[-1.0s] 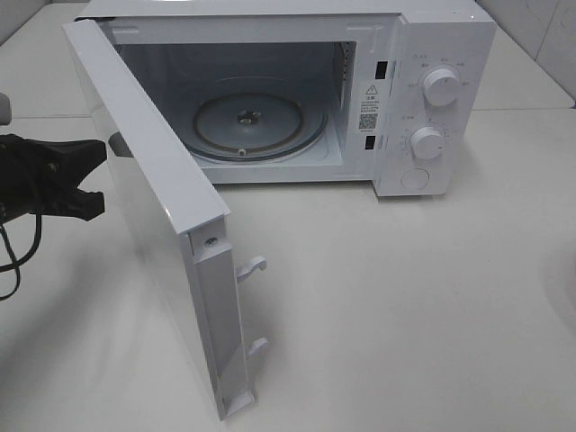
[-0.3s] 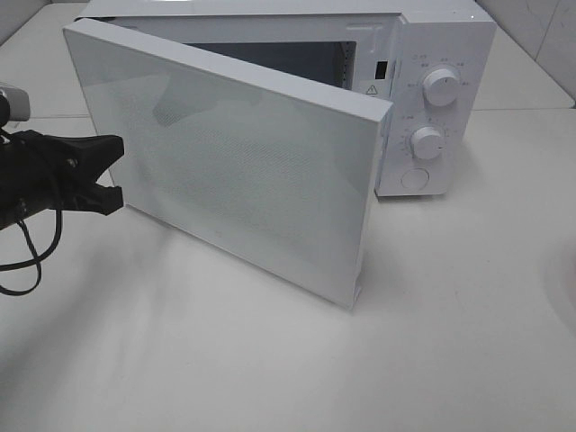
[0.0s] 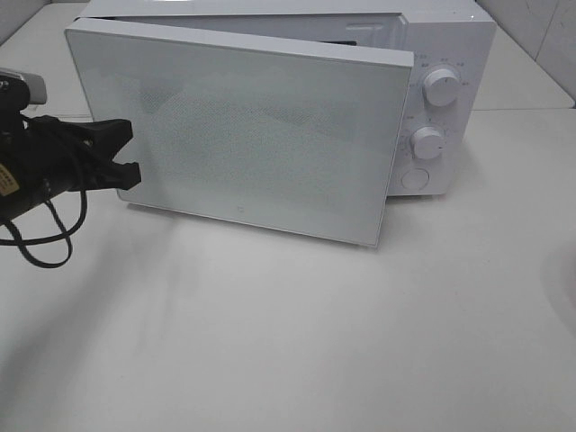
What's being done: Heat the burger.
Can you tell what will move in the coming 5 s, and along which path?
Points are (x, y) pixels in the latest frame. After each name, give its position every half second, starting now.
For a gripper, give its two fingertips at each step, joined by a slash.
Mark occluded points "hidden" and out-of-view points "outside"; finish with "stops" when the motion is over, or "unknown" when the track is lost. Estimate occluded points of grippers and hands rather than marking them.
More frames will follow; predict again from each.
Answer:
white microwave door: (244, 131) (242, 115) stops
left gripper: (131, 131)/(129, 126) (159, 122)/(157, 118) (197, 130)/(194, 126) (239, 120)/(236, 116) (284, 96)/(281, 92) (301, 84)/(298, 80) (294, 89)/(294, 84) (231, 166)/(233, 160) outside outside outside

